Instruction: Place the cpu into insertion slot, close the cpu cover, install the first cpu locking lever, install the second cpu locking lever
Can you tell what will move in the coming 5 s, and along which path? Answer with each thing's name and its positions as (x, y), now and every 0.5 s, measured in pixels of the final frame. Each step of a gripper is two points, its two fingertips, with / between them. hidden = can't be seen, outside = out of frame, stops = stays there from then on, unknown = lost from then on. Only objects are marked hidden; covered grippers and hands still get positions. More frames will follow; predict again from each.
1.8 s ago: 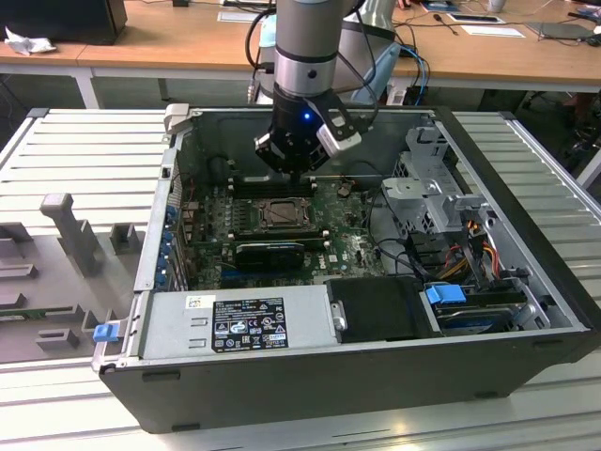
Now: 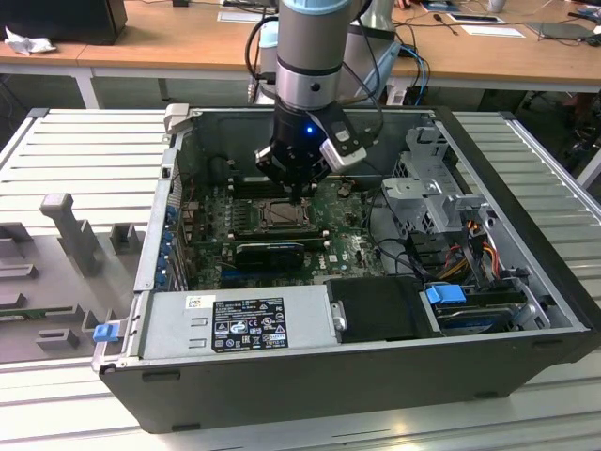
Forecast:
metal cpu locking lever: (285, 218) (285, 218) (285, 218) (284, 218) (283, 221) (283, 223) (282, 225) (282, 227) stops
gripper: (295, 203)/(295, 203) (294, 211)/(294, 211) (280, 222)/(280, 222) (275, 222)/(275, 222) (267, 227)/(266, 227) (264, 228)/(264, 228) (262, 226)/(261, 227) stops

